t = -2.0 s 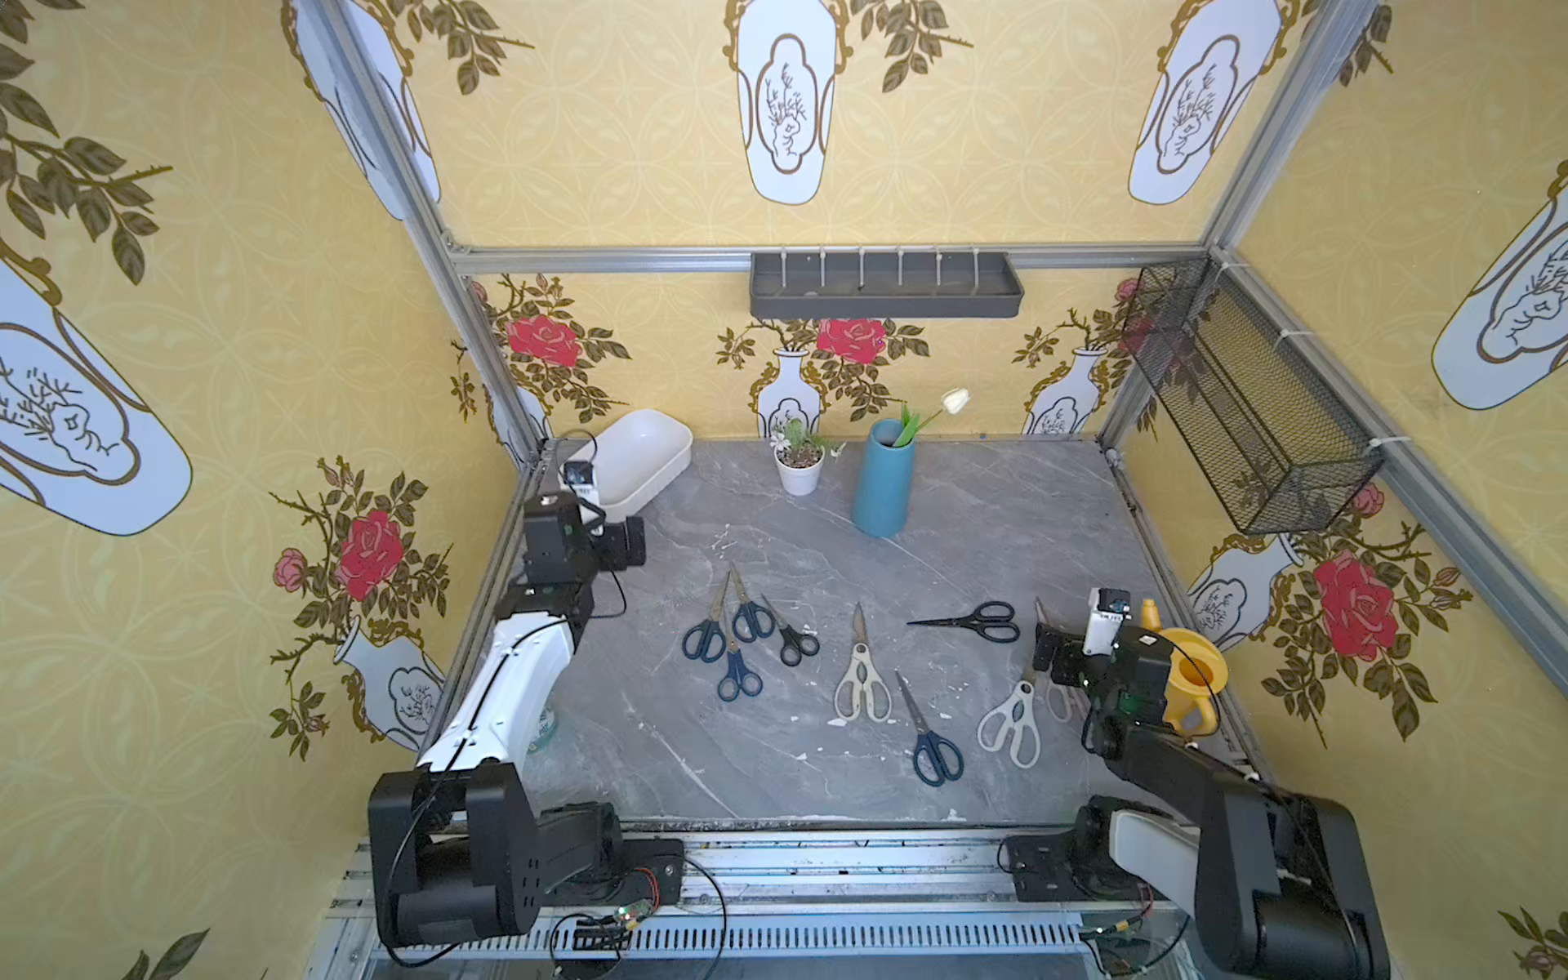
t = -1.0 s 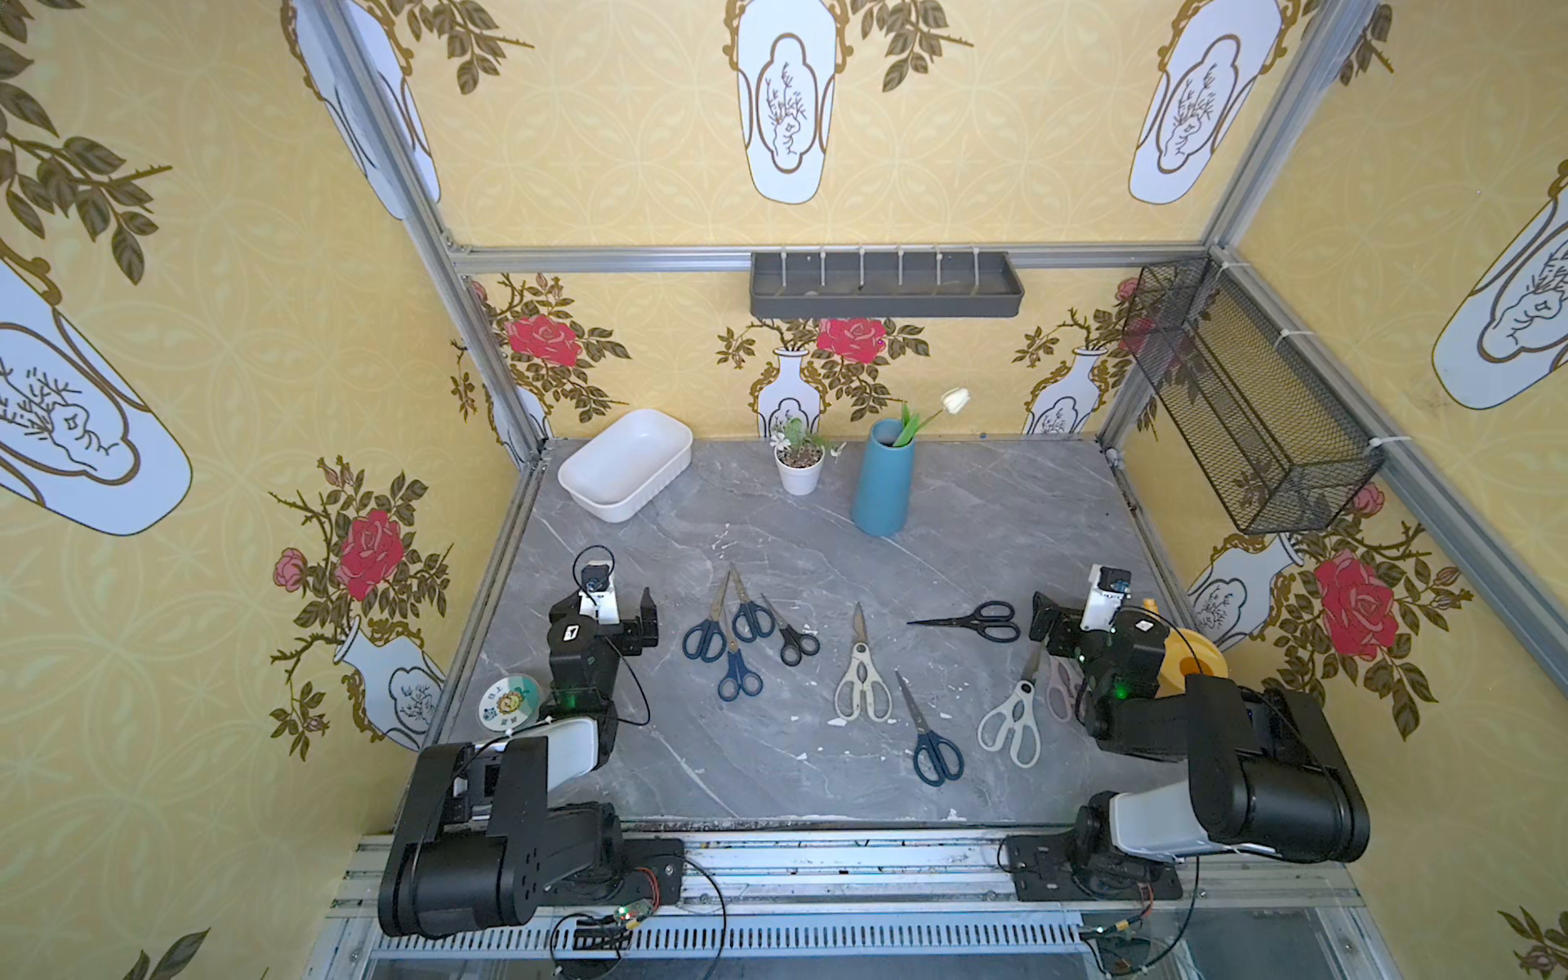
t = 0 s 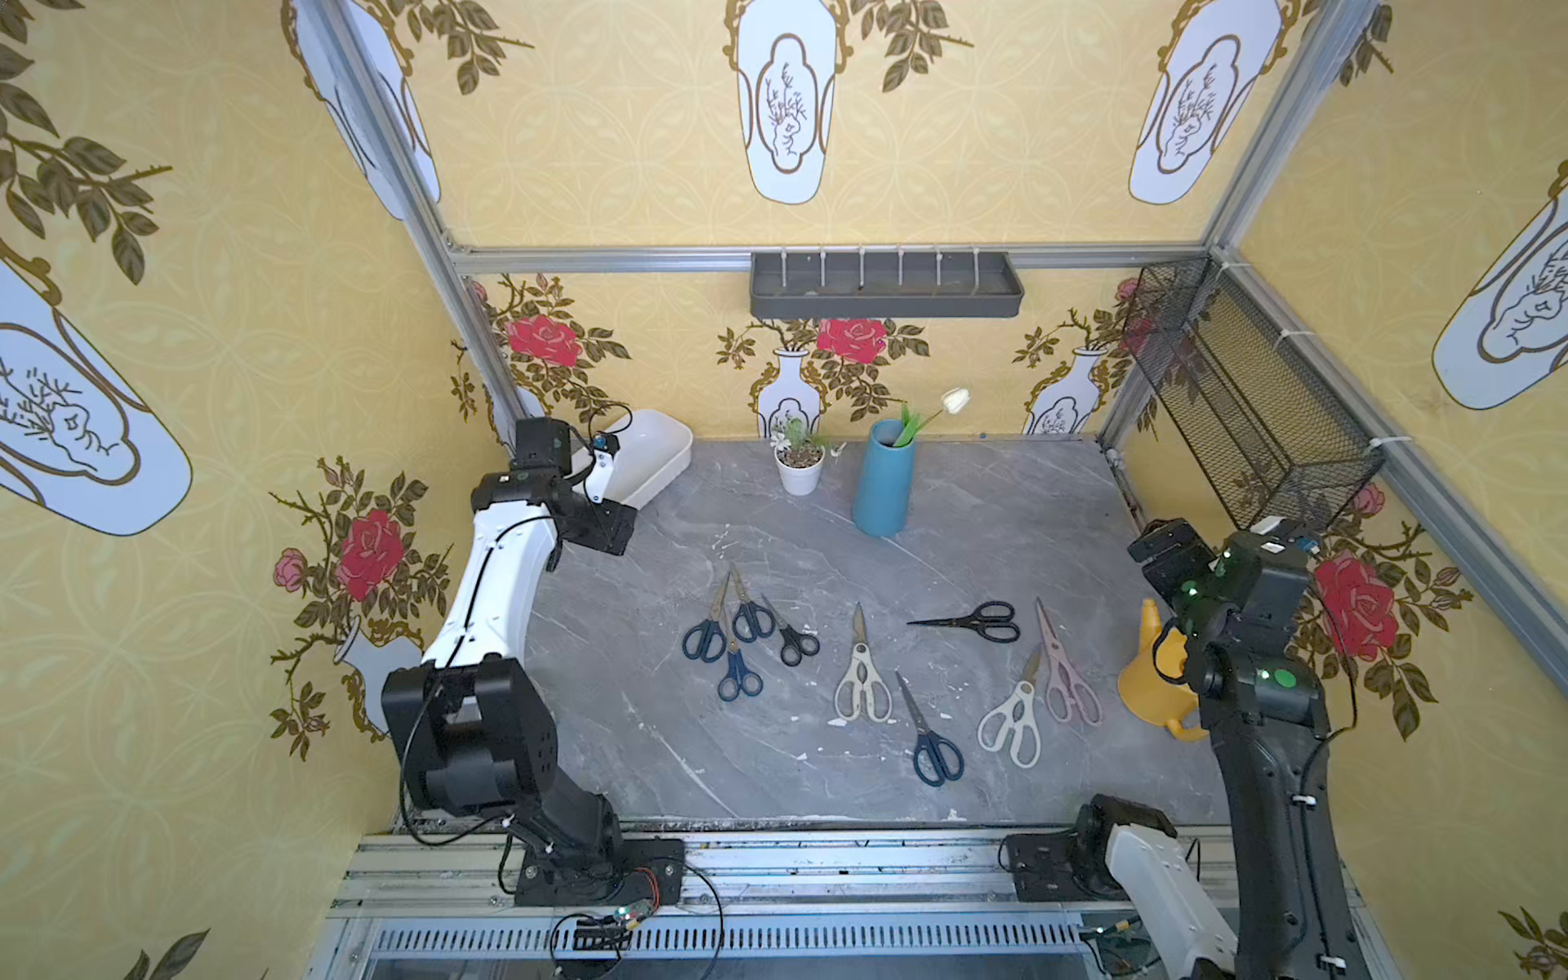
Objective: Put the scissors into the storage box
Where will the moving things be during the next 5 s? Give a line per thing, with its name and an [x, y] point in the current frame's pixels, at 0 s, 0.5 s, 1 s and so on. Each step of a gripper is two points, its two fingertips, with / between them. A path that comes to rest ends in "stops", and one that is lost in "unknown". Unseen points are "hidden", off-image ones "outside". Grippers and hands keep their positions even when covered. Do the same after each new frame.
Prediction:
white storage box: [625, 463] [625, 463] [625, 463] [624, 471] [611, 510] [612, 581] [607, 585] [613, 576] stops
robot's left gripper: [576, 517]/[629, 532] [655, 598]/[679, 605] [645, 524]/[665, 533] [624, 476]/[650, 489] [637, 513]/[640, 514] [654, 604]/[660, 604] [655, 613]/[661, 612] [658, 602]/[663, 602] [662, 612]/[668, 611] [647, 557]/[693, 558] [565, 598]/[596, 589]
robot's right gripper: [1151, 523]/[1196, 576] [1069, 583]/[1100, 637] [1044, 595]/[1068, 649] [1011, 586]/[1035, 636] [1001, 590]/[1025, 640] [983, 589]/[1007, 637] [958, 585]/[985, 629] [921, 600]/[961, 638] [843, 695]/[872, 698] [877, 695]/[901, 699] [881, 697]/[896, 698]

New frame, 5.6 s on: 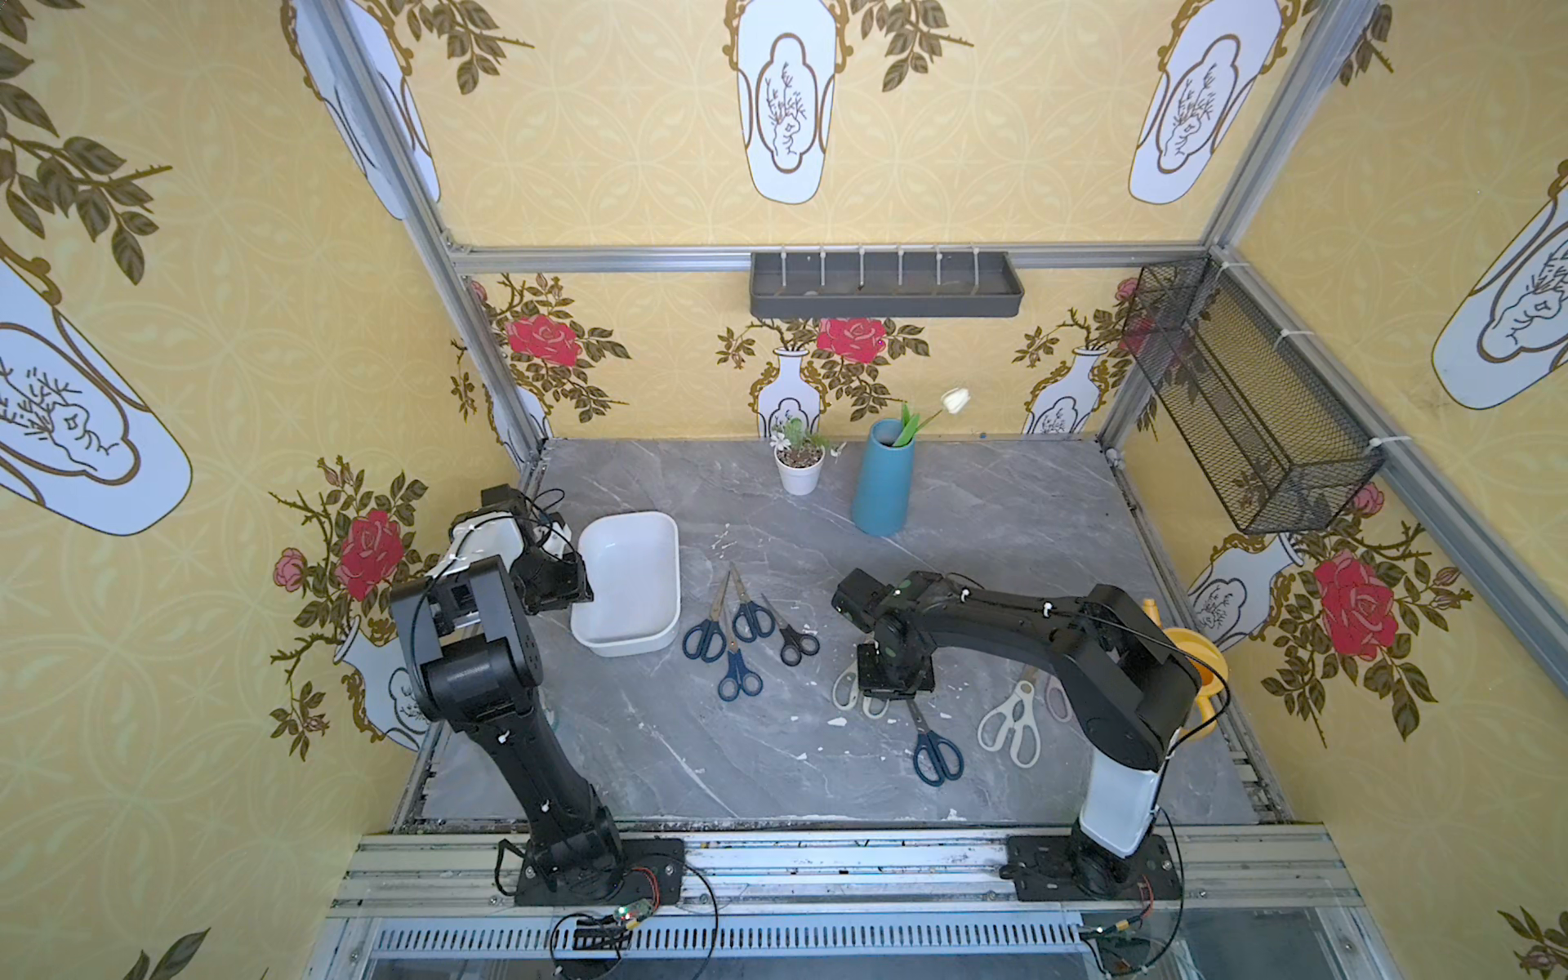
white storage box: [625, 581] [619, 579] [651, 576] [760, 571] [847, 575] [857, 581] stops
beige kitchen scissors: [865, 669] [872, 652] [898, 628] [961, 595] [993, 607] [946, 599] [893, 591] [848, 583] stops
robot's left gripper: [565, 604]/[591, 598] [575, 607]/[586, 604] [577, 581]/[581, 580] [711, 587]/[715, 586] [801, 593]/[806, 593] [818, 612]/[823, 612] [762, 561]/[815, 558] [664, 624]/[706, 617] [667, 629]/[694, 633] stops
robot's right gripper: [886, 701]/[892, 701] [880, 689]/[882, 689] [911, 663]/[913, 663] [971, 636]/[973, 637] [1002, 648]/[1004, 649] [986, 644]/[988, 645] [904, 596]/[906, 596] [864, 604]/[877, 602] [883, 570]/[912, 570] [863, 585]/[883, 585] [859, 602]/[867, 601]

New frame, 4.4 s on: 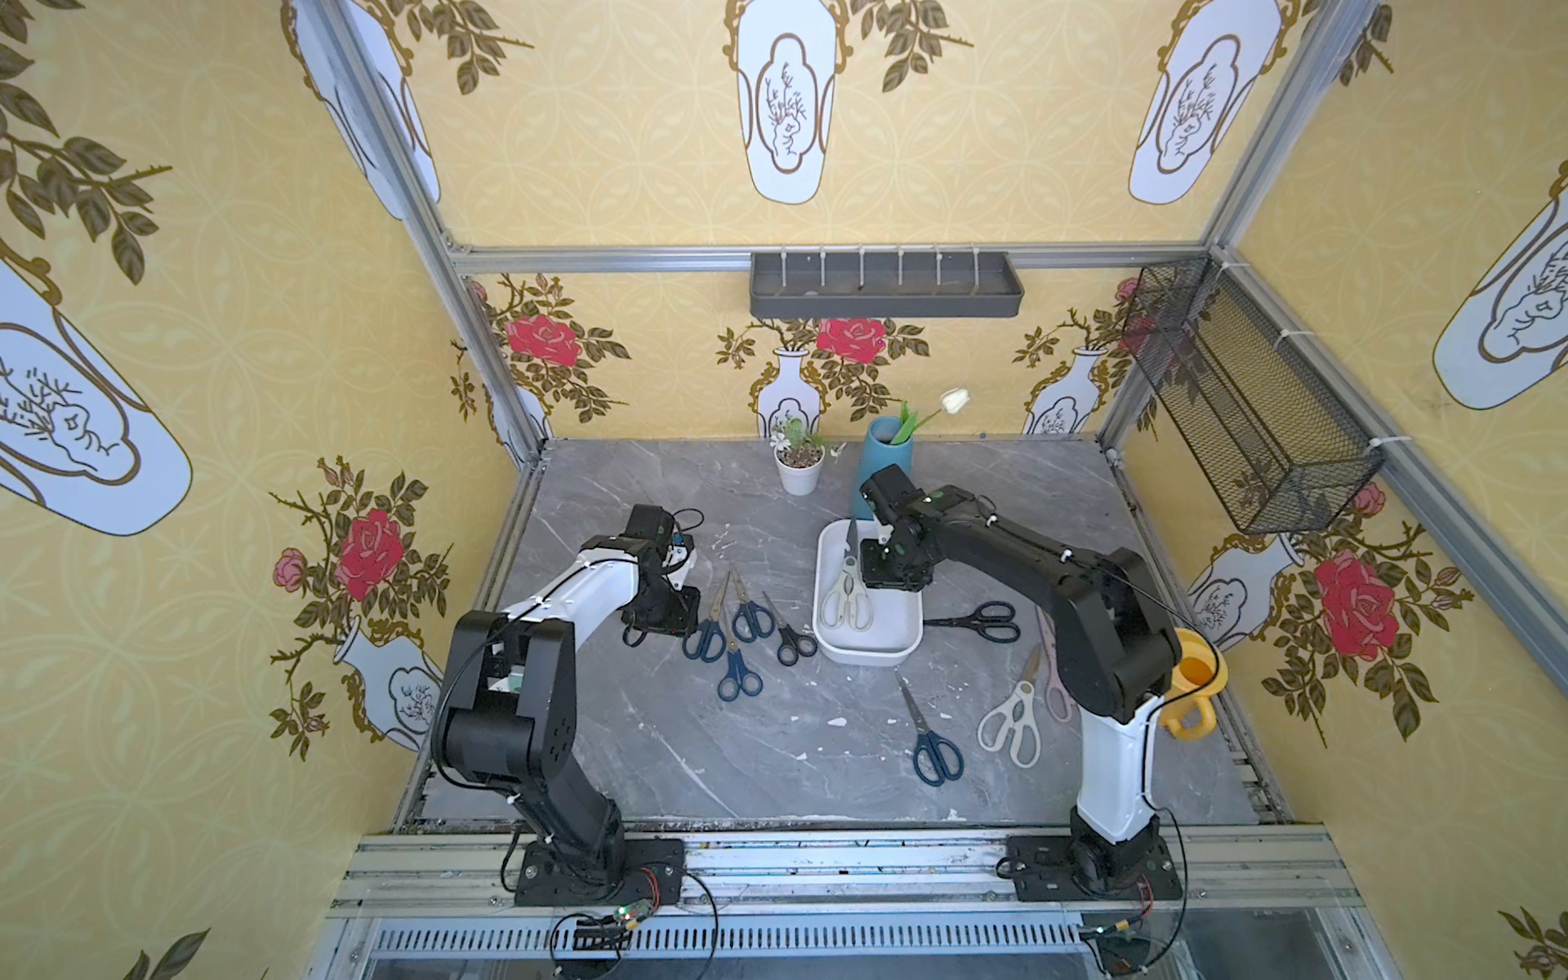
blue-handled scissors: [708, 625] [708, 625] [708, 625] [708, 625] [708, 624] [709, 623] [710, 622] [733, 585] [826, 566] [875, 590] [879, 600]
robot's left gripper: [669, 624]/[695, 628] [668, 627]/[694, 630] [666, 625]/[689, 629] [663, 621]/[691, 626] [669, 620]/[692, 628] [681, 631]/[699, 639] [689, 636]/[692, 638] [691, 604]/[695, 605] [803, 576]/[807, 578] [853, 600]/[856, 601] [847, 596]/[869, 605]
robot's right gripper: [867, 581]/[887, 582] [857, 597]/[867, 596] [870, 618]/[873, 618] [874, 630]/[884, 628] [876, 572]/[900, 573] [912, 604]/[935, 613] [921, 601]/[944, 612] [927, 592]/[949, 604] [954, 587]/[976, 603] [960, 598]/[981, 615] [957, 610]/[980, 627]

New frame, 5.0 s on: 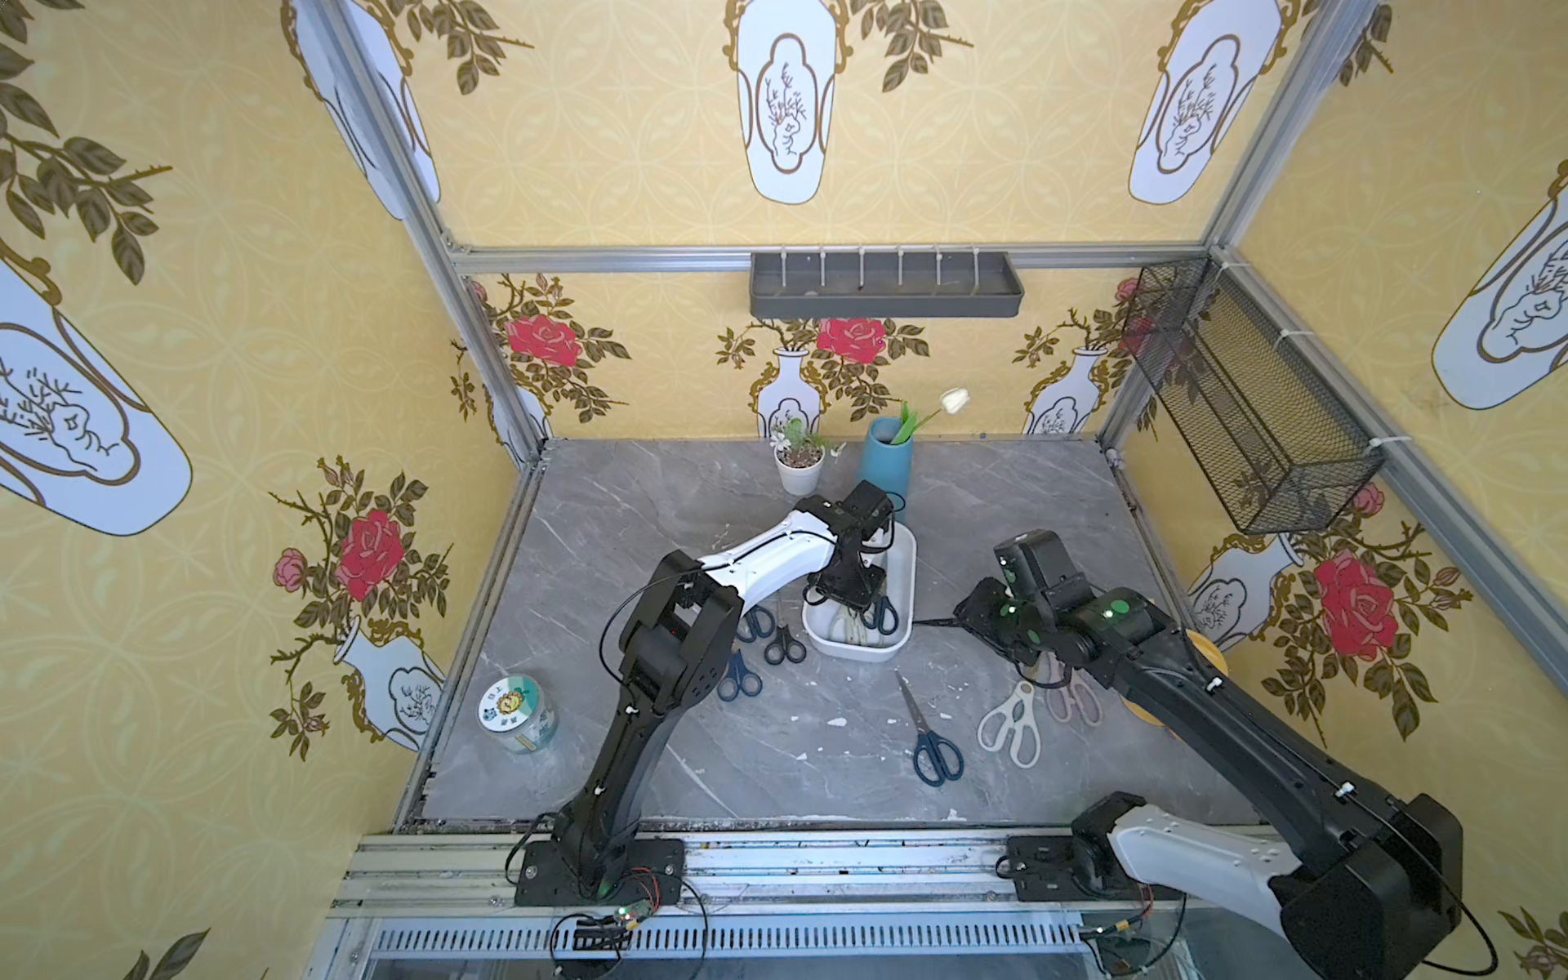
blue-handled scissors: [735, 666] [735, 666] [735, 666] [735, 666] [733, 662] [728, 659] [715, 616] [824, 587] [847, 599] stops
robot's left gripper: [847, 596]/[869, 605] [811, 586]/[836, 601] [712, 653]/[734, 663] [708, 673]/[725, 689] [717, 676]/[729, 687] [712, 675]/[715, 678] [691, 635]/[694, 637] [808, 600]/[810, 603] [837, 603]/[839, 605] [831, 575]/[857, 605] [704, 618]/[734, 627]
robot's right gripper: [957, 610]/[980, 627] [961, 616]/[984, 634] [944, 602]/[965, 620] [934, 602]/[956, 620] [933, 596]/[956, 614] [935, 594]/[957, 612] [939, 594]/[961, 612] [953, 578]/[974, 599] [967, 589]/[988, 611] [965, 608]/[988, 631] [958, 627]/[985, 647]

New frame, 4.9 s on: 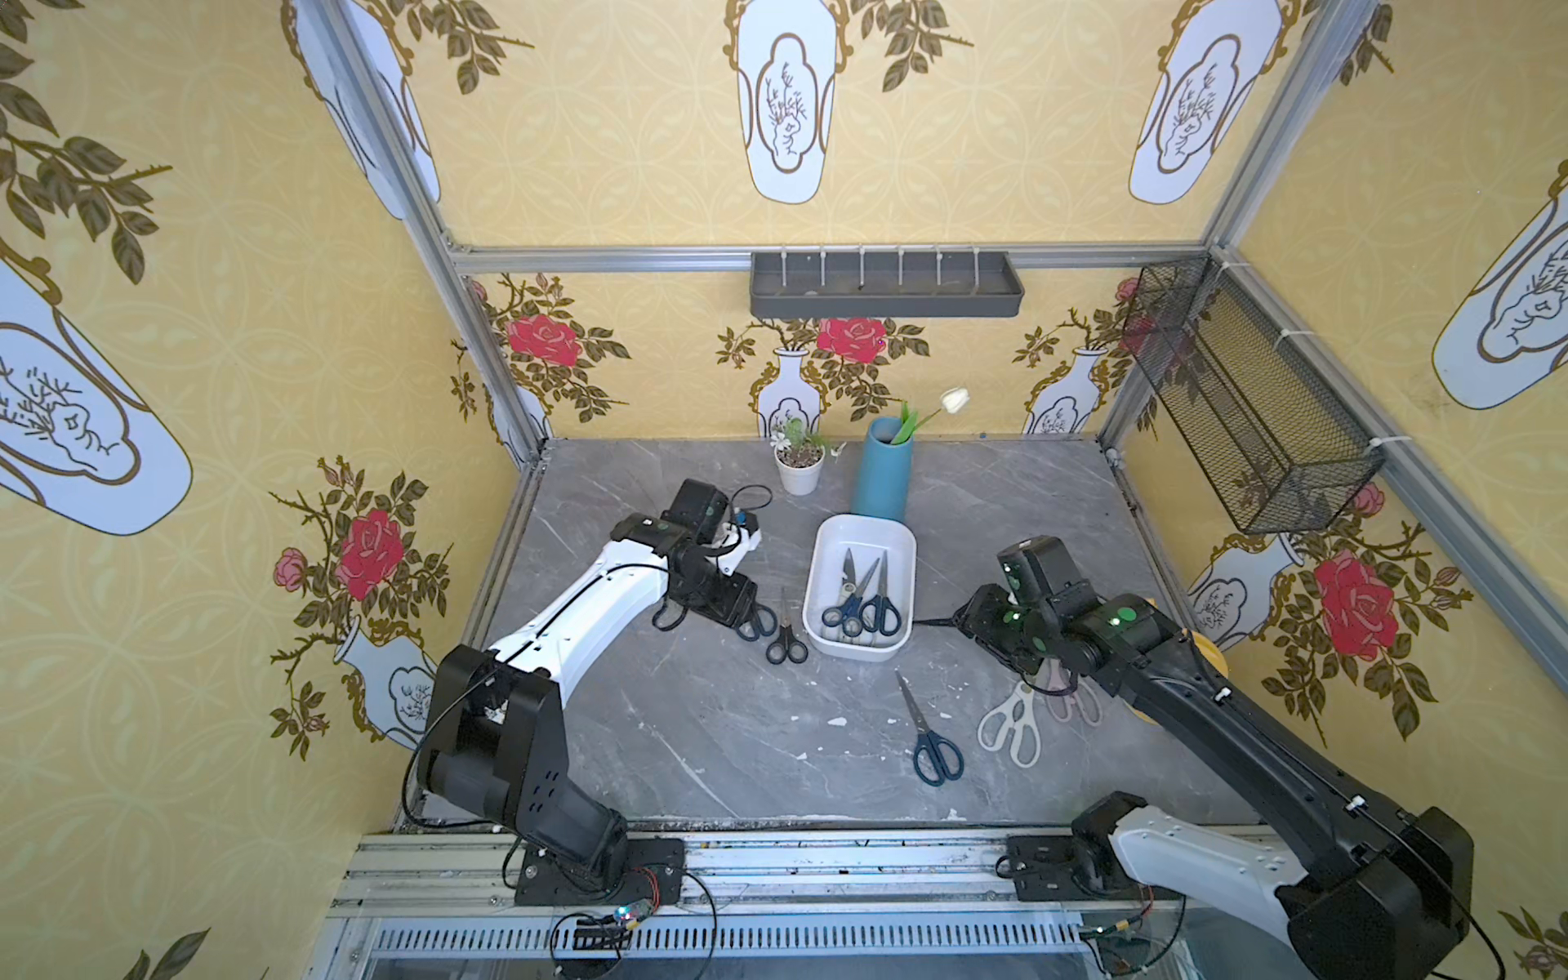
blue-handled scissors: [747, 610] [747, 610] [747, 610] [745, 609] [760, 588] [826, 593] [861, 599] stops
robot's left gripper: [722, 602]/[753, 615] [721, 598]/[745, 602] [727, 618]/[747, 622] [730, 620]/[734, 622] [745, 594]/[748, 596] [835, 581]/[837, 584] [845, 599]/[852, 606] [767, 576]/[789, 591] [765, 626]/[783, 636] [766, 642]/[780, 652] [765, 649]/[779, 659]
robot's right gripper: [955, 616]/[982, 637] [949, 635]/[976, 656] [960, 644]/[986, 666] [960, 631]/[987, 654] [971, 622]/[997, 645] [975, 618]/[1001, 641] [973, 622]/[998, 646] [966, 638]/[994, 660] [952, 690]/[982, 712] stops

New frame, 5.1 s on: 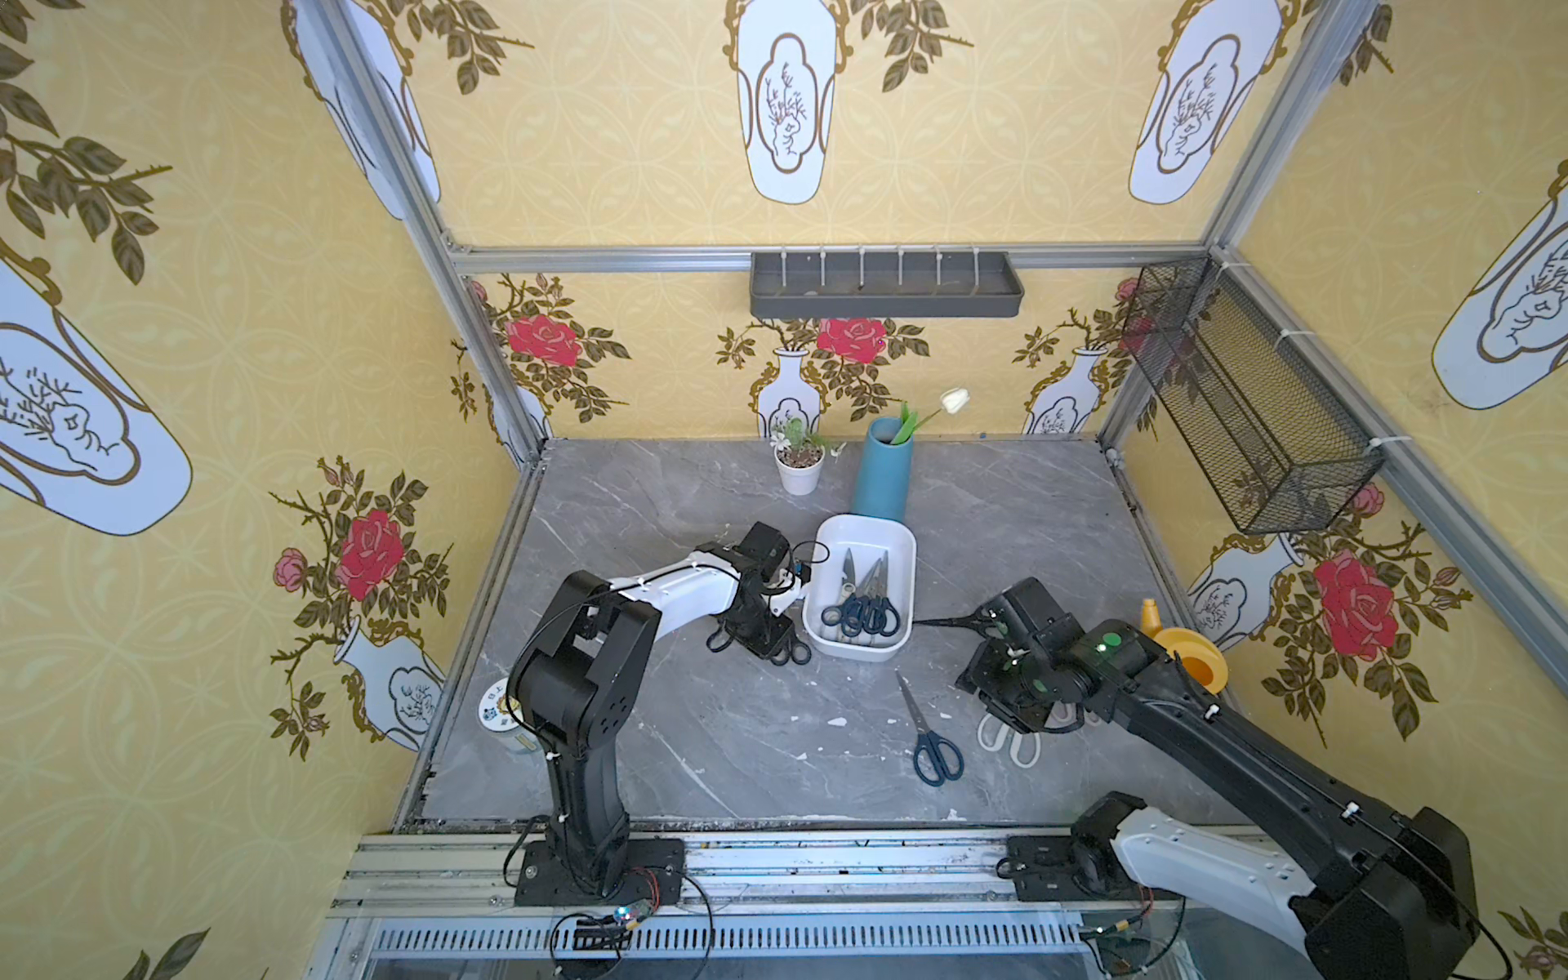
small black scissors: [787, 637] [767, 620] [834, 593] [854, 596] stops
large dark blue scissors: [929, 740] [929, 740] [929, 740] [929, 740] [929, 740] [922, 738] [919, 737] [918, 736] [911, 712] [893, 625] [870, 595]
robot's left gripper: [766, 648]/[777, 656] [753, 629]/[756, 631] [812, 592]/[815, 595] [843, 611]/[846, 614] [804, 558]/[833, 582] [744, 576]/[774, 598] [740, 581]/[770, 603] [737, 582]/[766, 604] [732, 585]/[760, 607] [730, 578]/[760, 600] [728, 570]/[759, 592]
robot's right gripper: [959, 682]/[989, 706] [971, 669]/[1002, 694] [979, 678]/[1010, 702] [951, 745]/[987, 763] [939, 752]/[970, 762] [914, 735]/[941, 744] [945, 744]/[967, 753] [948, 765]/[965, 770] [935, 758]/[938, 759] [923, 637]/[925, 639] [868, 608]/[871, 609]

